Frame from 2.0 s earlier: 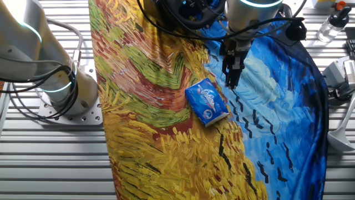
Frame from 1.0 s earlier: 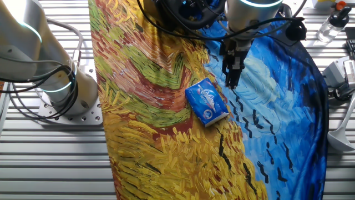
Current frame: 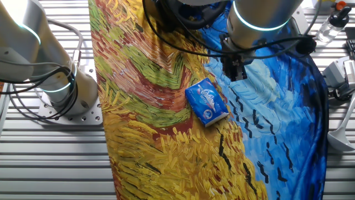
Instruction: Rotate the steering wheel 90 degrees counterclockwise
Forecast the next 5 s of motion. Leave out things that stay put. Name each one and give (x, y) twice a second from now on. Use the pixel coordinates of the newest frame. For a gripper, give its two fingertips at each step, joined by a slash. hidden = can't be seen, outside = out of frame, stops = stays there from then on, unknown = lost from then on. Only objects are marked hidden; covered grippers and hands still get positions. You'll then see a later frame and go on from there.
black robot gripper: (230, 79)/(237, 79) (230, 77)/(236, 79) (232, 65)/(239, 66) (235, 53)/(241, 55) (233, 54)/(240, 55) (233, 55)/(239, 57) (235, 55)/(240, 58) (234, 49)/(240, 52) (233, 38)/(239, 42) (226, 9)/(233, 12) outside

